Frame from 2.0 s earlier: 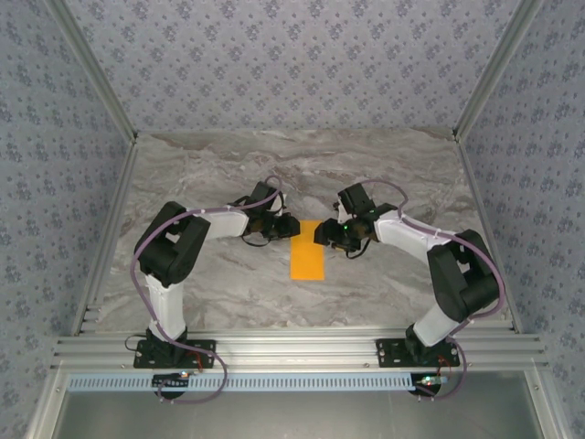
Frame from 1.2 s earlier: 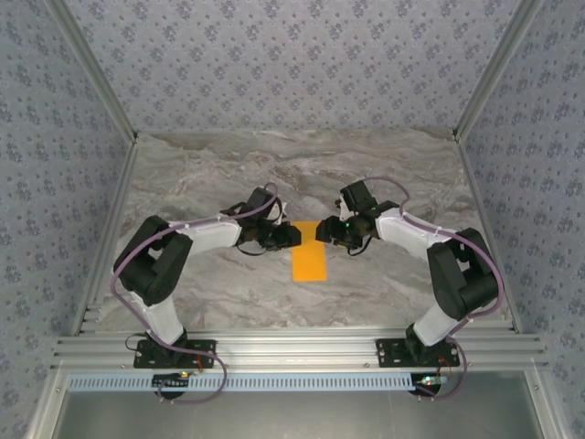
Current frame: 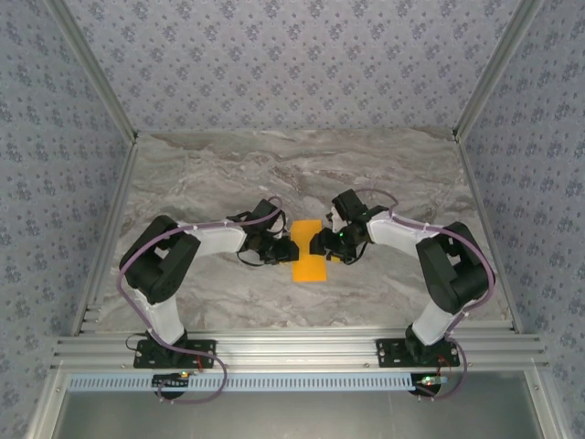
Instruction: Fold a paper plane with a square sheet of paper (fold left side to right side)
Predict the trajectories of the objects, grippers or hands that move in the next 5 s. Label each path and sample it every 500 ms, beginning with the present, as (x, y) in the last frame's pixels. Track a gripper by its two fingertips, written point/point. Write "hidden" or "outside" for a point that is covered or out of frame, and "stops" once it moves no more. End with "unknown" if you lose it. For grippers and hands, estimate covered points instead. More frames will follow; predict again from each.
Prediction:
robot's left gripper: (292, 261)/(297, 260) (292, 261)/(297, 260) (292, 261)/(297, 260) (290, 253)/(299, 252) (278, 252)/(294, 255) (295, 272)/(312, 282) (305, 270)/(324, 283) (309, 266)/(326, 280) (312, 270)/(315, 272) (310, 270)/(310, 270) (304, 265)/(304, 265)
robot's right gripper: (312, 254)/(327, 259) (312, 263)/(327, 268) (310, 263)/(324, 268) (308, 260)/(322, 265) (306, 247)/(319, 254) (305, 243)/(317, 250) (302, 236)/(313, 245) (301, 236)/(312, 245) (301, 237)/(312, 246) (302, 237)/(314, 245) (313, 217)/(329, 227)

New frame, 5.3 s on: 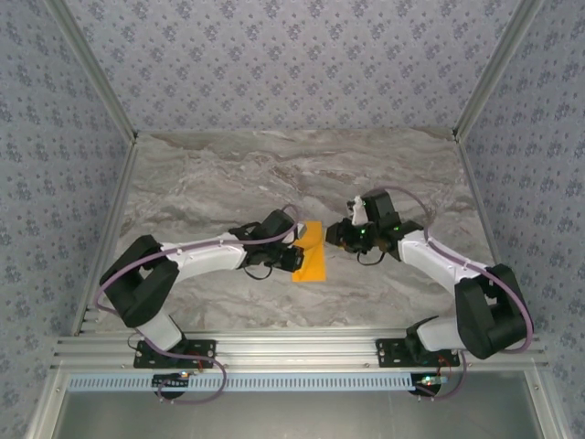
robot's right gripper: (323, 239)/(328, 242) (321, 271)/(323, 271) (323, 276)/(325, 276) (323, 276)/(325, 276) (323, 276)/(325, 276) (323, 276)/(325, 276) (323, 276)/(325, 276) (323, 276)/(325, 276) (318, 261)/(320, 262) (305, 250)/(306, 251) (303, 252)/(304, 252)

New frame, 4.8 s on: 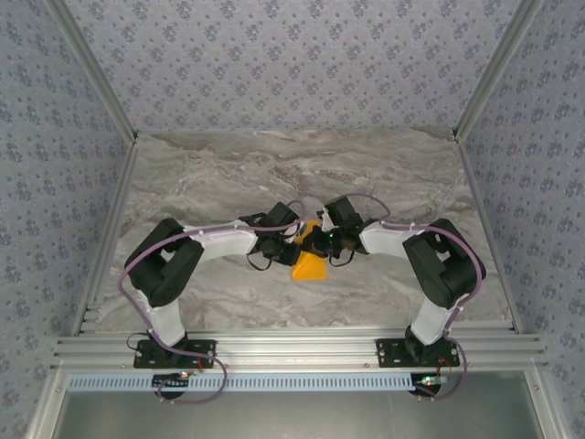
robot's left gripper: (294, 259)/(294, 259) (295, 259)/(295, 259) (294, 258)/(295, 259) (289, 250)/(296, 252) (300, 262)/(307, 263) (299, 273)/(305, 274) (296, 275)/(302, 276) stops
robot's right gripper: (301, 250)/(303, 250) (306, 255)/(307, 256) (308, 257)/(309, 257) (308, 257)/(310, 257) (308, 257)/(310, 257) (308, 257)/(310, 257) (308, 257)/(310, 258) (308, 257)/(309, 257) (299, 262)/(300, 262) (303, 265)/(303, 265) (312, 258)/(312, 258)

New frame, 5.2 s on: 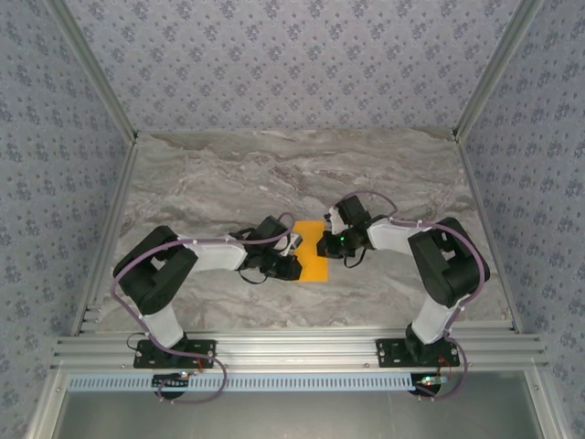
robot's left gripper: (297, 276)/(299, 276) (297, 276)/(299, 276) (297, 274)/(300, 275) (307, 266)/(309, 267) (304, 272)/(306, 272) (294, 280)/(296, 281) (281, 282)/(285, 283) (282, 254)/(295, 253) (298, 249)/(301, 249) (298, 246)/(298, 246) (294, 245)/(296, 245)
robot's right gripper: (318, 253)/(319, 253) (327, 243)/(328, 243) (316, 255)/(317, 255) (317, 255)/(317, 255) (317, 256)/(318, 256) (317, 256)/(318, 256) (316, 256)/(317, 256) (322, 240)/(334, 243) (327, 245)/(341, 249) (315, 251)/(330, 256) (308, 250)/(311, 252)

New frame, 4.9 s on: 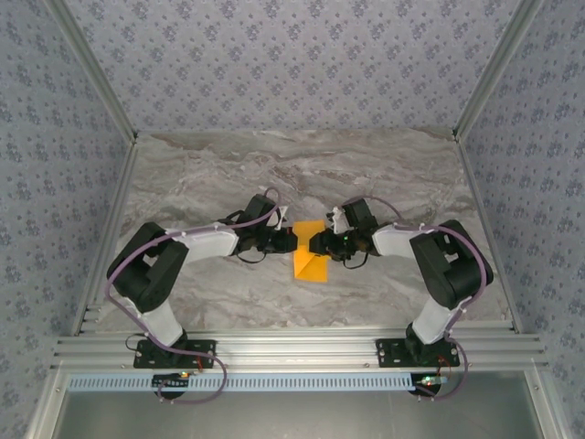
orange folded paper: (310, 251) (315, 220) (307, 174) (300, 169) (294, 181) (282, 199) (279, 228) (286, 240) (291, 241) stops
robot's left gripper: (297, 245)/(297, 245) (265, 221)/(283, 214) (277, 191)/(288, 182) (291, 182)/(293, 179) (287, 193)/(287, 193) (274, 227)/(274, 227) (279, 235)/(279, 235) (291, 246)/(291, 246) (294, 248)/(304, 251) (293, 228)/(313, 229) (265, 241)/(278, 235)
robot's right gripper: (307, 250)/(315, 254) (317, 223)/(318, 223) (311, 178)/(311, 178) (302, 173)/(302, 174) (321, 180)/(326, 183) (384, 200)/(413, 209) (398, 210)/(431, 221) (396, 216)/(428, 227) (393, 217)/(424, 228) (374, 219)/(400, 229) (314, 235)/(325, 236)

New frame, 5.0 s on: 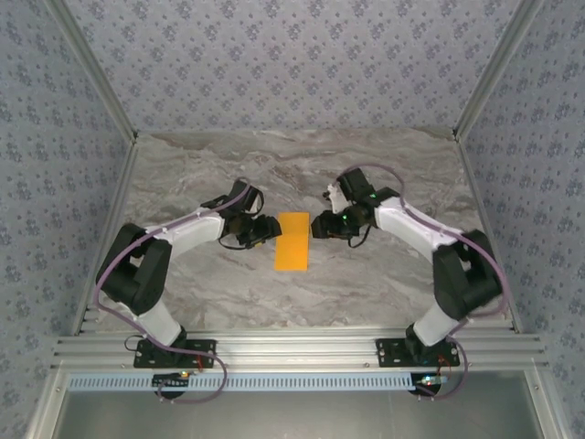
robot's left gripper: (265, 241)/(278, 235) (269, 241)/(283, 233) (271, 247)/(284, 240) (274, 247)/(283, 243) (278, 248)/(283, 245) (278, 248)/(282, 246) (278, 248)/(278, 248) (281, 246)/(281, 246) (282, 246)/(282, 246) (277, 248)/(282, 244) (282, 221)/(282, 221)
robot's right gripper: (313, 235)/(325, 236) (300, 221)/(303, 221) (301, 224)/(305, 224) (301, 224)/(304, 224) (300, 224)/(303, 224) (300, 224)/(303, 224) (297, 222)/(308, 221) (296, 270)/(310, 257) (285, 276)/(297, 261) (287, 265)/(288, 265) (285, 268)/(286, 267)

